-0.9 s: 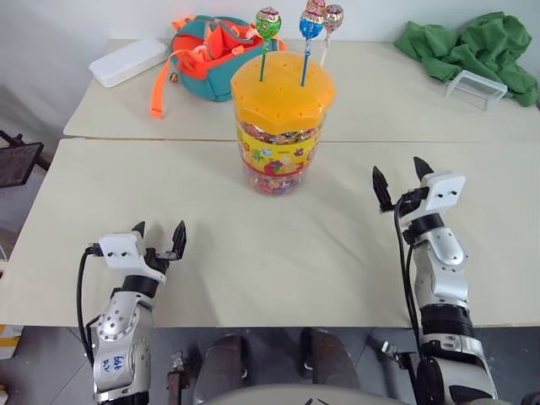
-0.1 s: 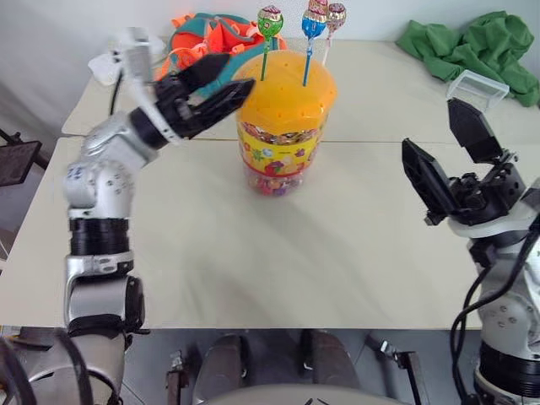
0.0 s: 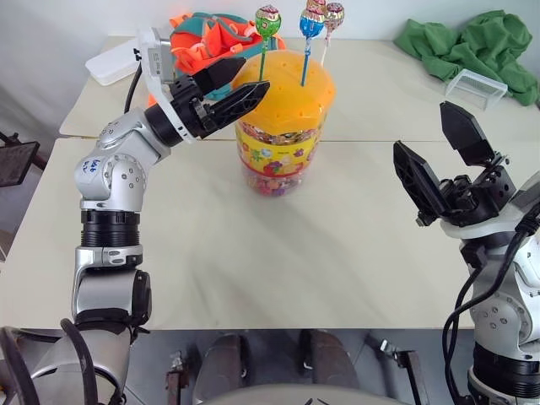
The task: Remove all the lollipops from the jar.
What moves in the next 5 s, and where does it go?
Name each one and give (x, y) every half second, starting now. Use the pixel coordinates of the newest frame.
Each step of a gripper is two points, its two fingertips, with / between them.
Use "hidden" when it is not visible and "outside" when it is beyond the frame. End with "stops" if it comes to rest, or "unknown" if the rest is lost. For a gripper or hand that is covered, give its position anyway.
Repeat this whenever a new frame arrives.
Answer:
green lollipop: (267, 39) (272, 39) (134, 34) (136, 221) (136, 216) hidden hidden (134, 216) stops
blue lollipop: (310, 43) (314, 42) (294, 45) (311, 44) (300, 40) (330, 49) (387, 64) (415, 182) (374, 197) (354, 189) (354, 189)
purple lollipop with white stick: (331, 30) (335, 30) (315, 30) (332, 31) (323, 28) (322, 27) (328, 28) (316, 27) (318, 26) (317, 27) (336, 3)
orange lollipop: (314, 25) (318, 25) (295, 24) (316, 25) (304, 22) (303, 21) (309, 20) (297, 20) (301, 19) stops
left gripper: (246, 58)/(270, 83) (270, 52)/(275, 57) (152, 54)/(155, 57) (141, 227)/(144, 230) (126, 147)/(144, 168) (141, 133)/(157, 162) (168, 144)/(181, 183) (183, 167)/(196, 213) (142, 134)/(159, 162) (140, 127)/(157, 150) (143, 116)/(159, 142)
right gripper: (396, 141)/(442, 102) (391, 152)/(437, 116) (335, 215)/(360, 148) (340, 235)/(350, 183) (294, 120)/(322, 80) (309, 100)/(330, 75) (367, 101)/(374, 93) (411, 198)/(415, 194) (359, 89)/(371, 77) (299, 41)/(317, 30) (327, 8)/(332, 4)

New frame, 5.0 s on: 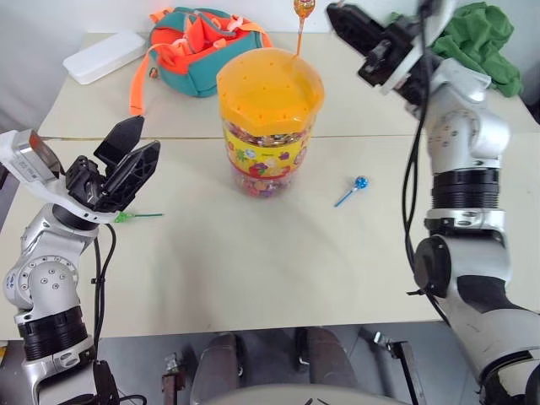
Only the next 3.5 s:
purple lollipop with white stick: (336, 3) (359, 114) (373, 201) (369, 209) (371, 210) (367, 204) (369, 205) (375, 208)
orange lollipop: (302, 21) (296, 22) (297, 22) (302, 22) (313, 6) (421, 135) hidden hidden
left gripper: (143, 116)/(159, 142) (160, 133)/(176, 167) (144, 128)/(159, 159) (132, 115)/(147, 135) (142, 104)/(158, 130) (193, 156)/(204, 201) (187, 184)/(203, 227) (165, 202)/(189, 236)
right gripper: (327, 8)/(332, 4) (367, 108)/(377, 93) (384, 139)/(399, 115) (300, 46)/(320, 29) (307, 7)/(315, 4) (414, 139)/(418, 136) (393, 201)/(397, 177) (336, 235)/(339, 186)

